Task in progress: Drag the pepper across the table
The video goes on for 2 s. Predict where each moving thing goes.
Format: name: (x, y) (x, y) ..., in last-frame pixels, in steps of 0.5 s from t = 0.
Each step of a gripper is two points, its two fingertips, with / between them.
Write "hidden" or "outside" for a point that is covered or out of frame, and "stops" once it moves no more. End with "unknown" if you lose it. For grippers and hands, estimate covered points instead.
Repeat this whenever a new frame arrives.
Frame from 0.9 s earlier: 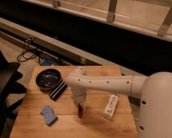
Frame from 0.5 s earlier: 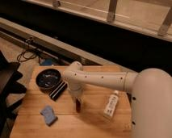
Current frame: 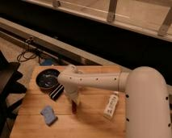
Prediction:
dark red pepper: (74, 107) (70, 106) (64, 105) (60, 104) (54, 103)
robot's right gripper: (77, 105)/(72, 104) (73, 104)/(68, 104) (66, 103)/(61, 102) (62, 102)/(57, 102) (55, 101)/(50, 102)

